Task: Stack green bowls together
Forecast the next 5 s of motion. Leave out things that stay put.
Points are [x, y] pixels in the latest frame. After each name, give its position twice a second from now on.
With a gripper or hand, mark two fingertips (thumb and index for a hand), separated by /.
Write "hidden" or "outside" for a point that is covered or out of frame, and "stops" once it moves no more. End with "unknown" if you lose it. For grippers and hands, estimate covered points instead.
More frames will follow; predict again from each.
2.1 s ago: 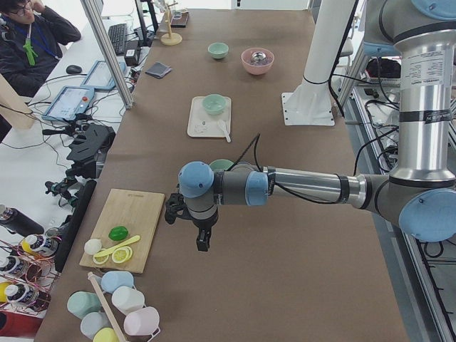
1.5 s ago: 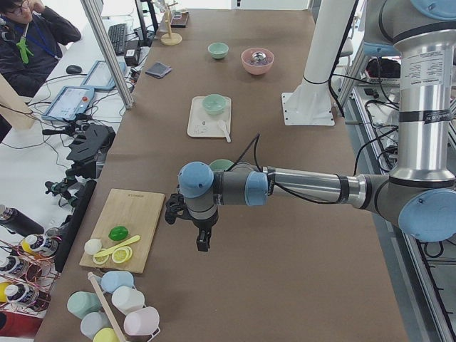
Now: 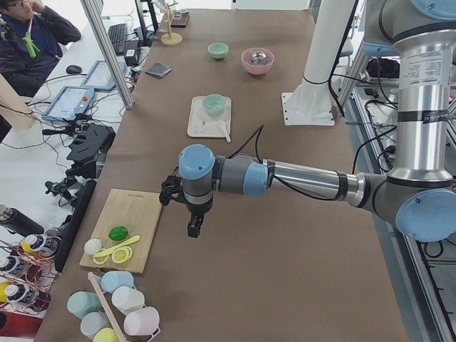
robot's left gripper: [196, 233]/[204, 209] [176, 224]/[189, 202] [170, 215]/[185, 194] [178, 210]/[190, 189] [191, 196]/[198, 176] [203, 191]/[208, 173] [212, 190]/[217, 175] [216, 188]/[218, 180] [218, 188]/[219, 183] stops
robot's right gripper: [235, 5]/outside [233, 5]/outside [233, 6]/outside [229, 8]/[228, 3] [226, 19]/[227, 13] stops

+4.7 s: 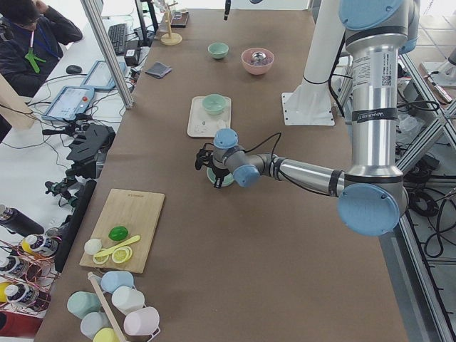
green bowl: [221, 173] [221, 173] [221, 173] [221, 170] [220, 151] [220, 127] [222, 101] [222, 92] [218, 91] [217, 93] [215, 95]
robot's left gripper: [219, 186]/[219, 184] [219, 186]/[220, 184] [219, 186]/[220, 185] [220, 183]/[220, 183] [221, 168]/[221, 167] [214, 134]/[214, 134] [221, 110]/[221, 109] [221, 101]/[221, 100] [218, 100]/[218, 100] [216, 103]/[216, 103] [215, 104]/[215, 104]

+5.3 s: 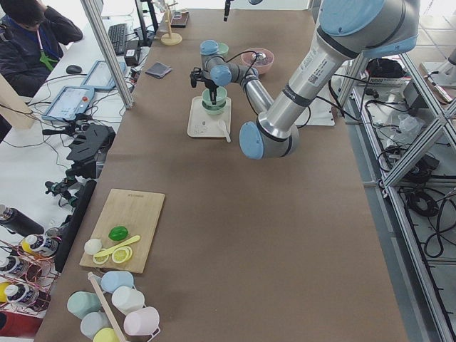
hand on the right: [39, 6]/[36, 1] outside outside outside outside outside [42, 5]/[38, 1] [41, 5]/[36, 1] [41, 7]/[36, 2] [42, 11]/[36, 7] [43, 14]/[37, 11]
robot's left gripper: [214, 105]/[214, 104] [214, 106]/[214, 106] [213, 108]/[213, 107] [213, 108]/[213, 108] [213, 109]/[213, 109] [213, 110]/[213, 109] [214, 110]/[214, 110] [214, 110]/[214, 109] [214, 111]/[214, 109] [213, 112]/[214, 100] [214, 103]/[215, 90]

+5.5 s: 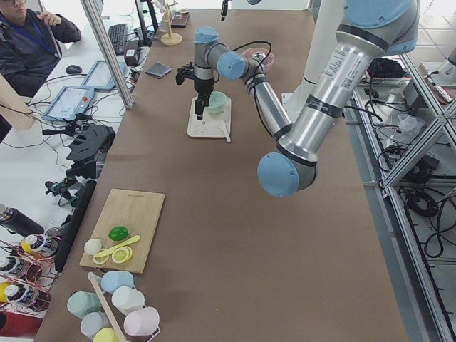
hand on the left: outside outside outside outside outside [54, 56]/[60, 56] [55, 57]/[62, 56] [55, 57]/[61, 56] [51, 53]/[57, 54] [44, 44]/[52, 45] [38, 36]/[47, 37]
hand on the right: [44, 18]/[38, 16] [44, 18]/[38, 17] [45, 19]/[39, 18] [45, 21]/[39, 19] [44, 24]/[39, 22] [44, 23]/[39, 20] [44, 15]/[39, 8] [43, 11]/[38, 1] [42, 14]/[35, 2] [42, 20]/[35, 9] [43, 26]/[34, 16]
robot's left gripper: [201, 119]/[207, 106] [178, 180]/[191, 163] [192, 251]/[204, 226] [201, 268]/[214, 243] stops
robot's right gripper: [223, 23]/[223, 17] [220, 24]/[221, 18] [214, 35]/[215, 28] [216, 42]/[217, 36] [218, 44]/[219, 40] [219, 46]/[220, 42] [221, 48]/[221, 44] [221, 48]/[222, 45] [221, 48]/[222, 45] [221, 47]/[222, 46] [218, 47]/[218, 47]

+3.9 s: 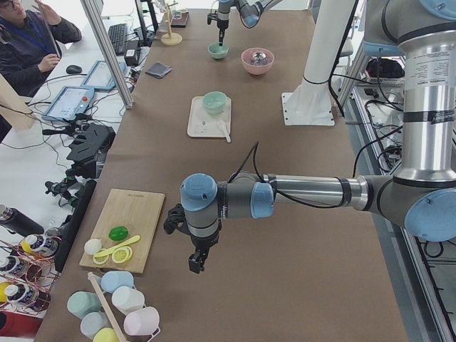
green bowl: [218, 51] [218, 51] [218, 52] [217, 56] [213, 68] [213, 78] [214, 86] [212, 90] [212, 92] stops
hand on the left: [53, 55]/[58, 56] [46, 46]/[53, 47] [39, 38]/[48, 39] [36, 32]/[46, 34] [43, 35]/[53, 38] [47, 38]/[57, 40] [49, 41]/[58, 42] [51, 44]/[59, 45] stops
hand on the right: [41, 12]/[35, 1] [42, 18]/[35, 7] [43, 24]/[34, 14] [44, 28]/[35, 19] [44, 23]/[37, 17] [43, 20]/[35, 15] [42, 20]/[33, 14] [43, 21]/[34, 18] [44, 24]/[38, 28] stops
robot's left gripper: [201, 268]/[214, 243] [202, 269]/[215, 244] [202, 269]/[215, 244] [202, 269]/[215, 244] [203, 270]/[216, 244] [210, 273]/[221, 248] [215, 276]/[226, 250] stops
robot's right gripper: [221, 48]/[222, 45] [221, 47]/[222, 46] [220, 47]/[220, 46] [211, 48]/[211, 47] [211, 62]/[211, 62] [217, 74]/[217, 74] [216, 81]/[217, 80] [215, 85]/[215, 85] [215, 86]/[215, 86] stops

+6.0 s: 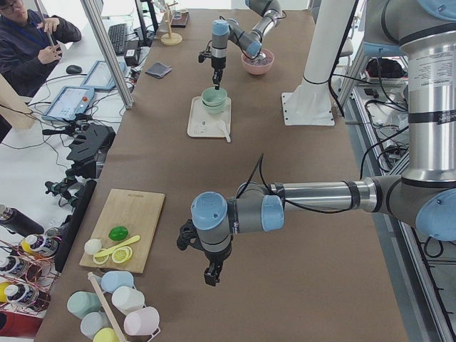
hand on the left: [51, 47]/[59, 46] [47, 53]/[56, 52] [43, 57]/[51, 55] [38, 53]/[43, 50] [32, 50]/[34, 45] [41, 51]/[44, 49] [49, 52]/[55, 53] [46, 50]/[55, 53] [44, 50]/[54, 52] [43, 49]/[51, 50] [42, 48]/[48, 48]
hand on the right: [44, 23]/[38, 27] [45, 12]/[41, 11] [46, 4]/[41, 1] [44, 4]/[40, 0] [42, 3]/[38, 0] [41, 4]/[37, 0] stops
robot's right gripper: [217, 91]/[217, 91] [217, 92]/[217, 91] [217, 92]/[217, 92] [217, 93]/[217, 92] [216, 93]/[217, 92] [213, 93]/[216, 88] [207, 86]/[211, 80] [202, 66]/[205, 60] [206, 40]/[207, 33] [217, 22]/[218, 15] [225, 10]/[226, 2]

